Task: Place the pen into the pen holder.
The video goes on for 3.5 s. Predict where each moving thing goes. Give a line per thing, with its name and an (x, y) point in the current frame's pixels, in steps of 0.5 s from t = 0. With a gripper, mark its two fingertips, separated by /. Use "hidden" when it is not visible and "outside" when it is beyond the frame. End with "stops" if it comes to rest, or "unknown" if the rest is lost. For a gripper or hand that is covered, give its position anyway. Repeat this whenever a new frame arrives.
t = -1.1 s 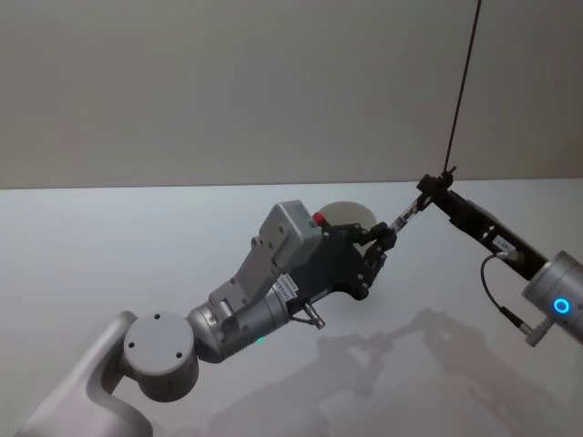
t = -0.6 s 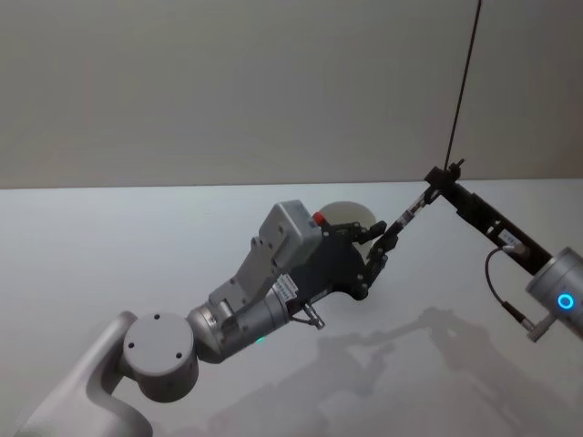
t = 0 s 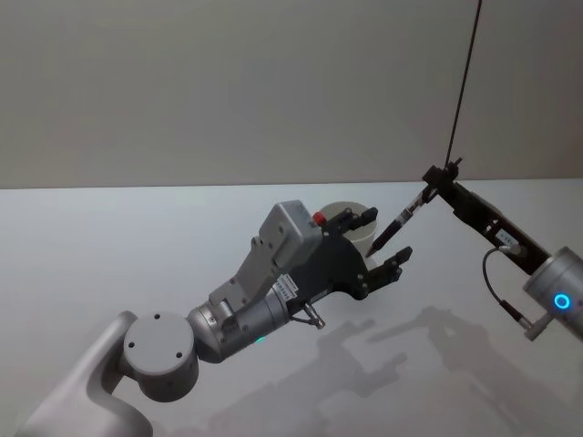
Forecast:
black pen: (410, 209) (415, 196) (416, 178) (401, 178) (383, 182) (366, 187) (355, 201) (343, 214)
robot's right gripper: (430, 174)/(434, 176) (431, 163)/(436, 163) (431, 144)/(436, 143) (410, 135)/(415, 133) (383, 141)/(388, 139) (368, 154)/(374, 151) (355, 162)/(367, 156) (344, 168)/(371, 155)

